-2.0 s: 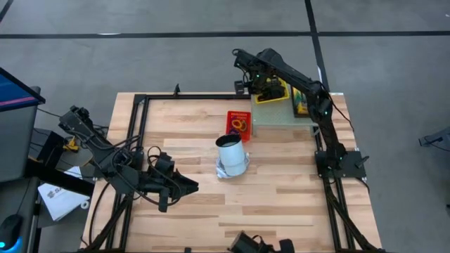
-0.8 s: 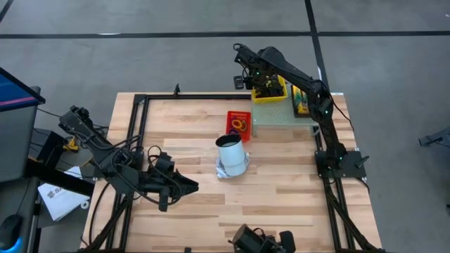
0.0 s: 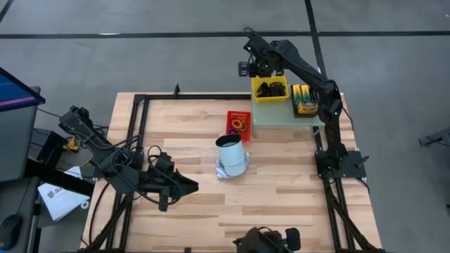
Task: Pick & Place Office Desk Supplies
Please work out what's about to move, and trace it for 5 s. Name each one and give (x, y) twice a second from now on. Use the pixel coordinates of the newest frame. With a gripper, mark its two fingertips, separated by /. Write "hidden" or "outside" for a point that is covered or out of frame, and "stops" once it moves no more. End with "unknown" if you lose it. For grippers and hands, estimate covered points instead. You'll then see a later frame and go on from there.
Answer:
robot's left gripper: (198, 185)/(198, 188) (196, 184)/(196, 187) (204, 149)/(205, 149) (206, 151)/(206, 151) (217, 144)/(217, 144) (222, 141)/(222, 141) (223, 139)/(223, 139) stops
robot's right gripper: (252, 75)/(257, 75) (248, 87)/(252, 85) (267, 116)/(272, 113) (244, 150)/(249, 147) (262, 163)/(266, 161) (268, 161)/(272, 160) (262, 152)/(265, 151) (255, 154)/(258, 153) (248, 150)/(251, 149) (245, 161)/(249, 160) (257, 169)/(260, 168)

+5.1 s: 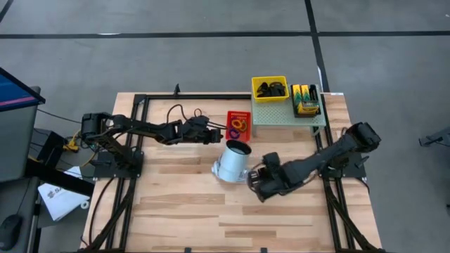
red basket with scissors: (238, 126) (238, 126) (238, 126) (238, 126) (238, 126) (229, 126) (229, 126) (229, 126) (228, 127) stops
robot's left gripper: (223, 136)/(223, 136) (217, 116)/(222, 116) (224, 122)/(229, 122) (225, 127)/(230, 127) (226, 128)/(231, 128) (218, 121)/(222, 122) (203, 121)/(207, 122) (206, 133)/(213, 132) (216, 138)/(222, 136) (217, 139)/(220, 138) (213, 131)/(214, 131)
robot's right gripper: (260, 170)/(263, 169) (265, 189)/(268, 189) (273, 201)/(273, 200) (288, 177)/(287, 176) (290, 175)/(289, 173) (291, 175)/(290, 172) (291, 172)/(291, 170) (294, 171)/(293, 169) stops

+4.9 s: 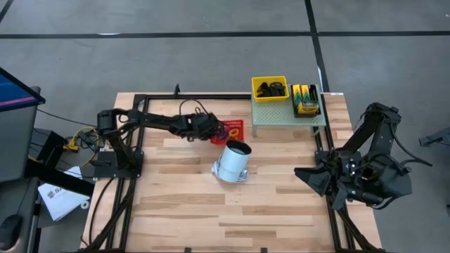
red basket with scissors: (227, 132) (222, 119) (216, 105) (221, 102) (234, 106) (239, 109) (231, 108) (230, 112) stops
robot's left gripper: (214, 134)/(214, 134) (208, 114)/(208, 114) (199, 107)/(199, 107) (209, 111)/(209, 111) (227, 111)/(227, 111) (224, 107)/(224, 107) (212, 104)/(212, 104) (213, 109)/(213, 109) (216, 112)/(216, 112) stops
robot's right gripper: (297, 172)/(296, 170) (297, 171)/(296, 168) (298, 167)/(297, 163) (299, 159)/(300, 156) (293, 143)/(295, 141) (254, 133)/(256, 131) (257, 142)/(260, 132) (241, 156)/(241, 146) (235, 137)/(236, 128) (237, 134)/(237, 124) (237, 134)/(238, 125)

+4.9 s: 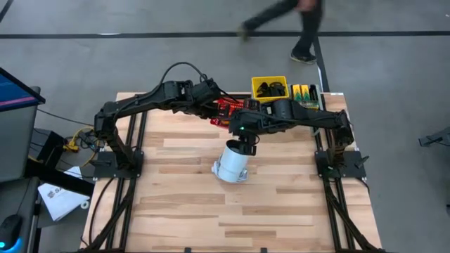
red basket with scissors: (232, 115) (232, 114) (233, 114) (241, 109) (257, 107) (270, 120) (272, 118) (274, 116) (276, 113) stops
robot's left gripper: (218, 113)/(218, 113) (217, 114)/(217, 114) (217, 113)/(217, 113) (211, 110)/(215, 110) (191, 100)/(195, 103) (193, 104)/(197, 108) (202, 110)/(206, 114) (204, 112)/(208, 117) stops
robot's right gripper: (237, 133)/(238, 124) (239, 133)/(239, 126) (241, 129)/(241, 129) (246, 131)/(246, 131) (273, 124)/(273, 124) (278, 130)/(278, 130) (281, 125)/(281, 125) (283, 128)/(283, 128) (283, 125)/(283, 123) (284, 122)/(284, 119) (284, 119)/(285, 115)

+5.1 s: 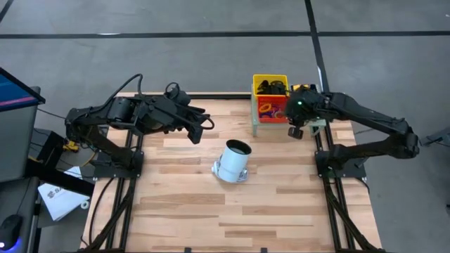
robot's left gripper: (205, 110)/(209, 114) (186, 103)/(189, 109) (163, 121)/(164, 126) (174, 141)/(174, 145) (177, 144)/(177, 148) (180, 147)/(181, 151) stops
robot's right gripper: (285, 118)/(286, 114) (289, 110)/(289, 107) (303, 106)/(304, 104) (299, 105)/(300, 104) (295, 110)/(296, 109) (243, 151)/(244, 148) (241, 154)/(240, 151) (273, 142)/(272, 138) (284, 145)/(284, 142) (285, 148)/(285, 145) (285, 149)/(284, 146)

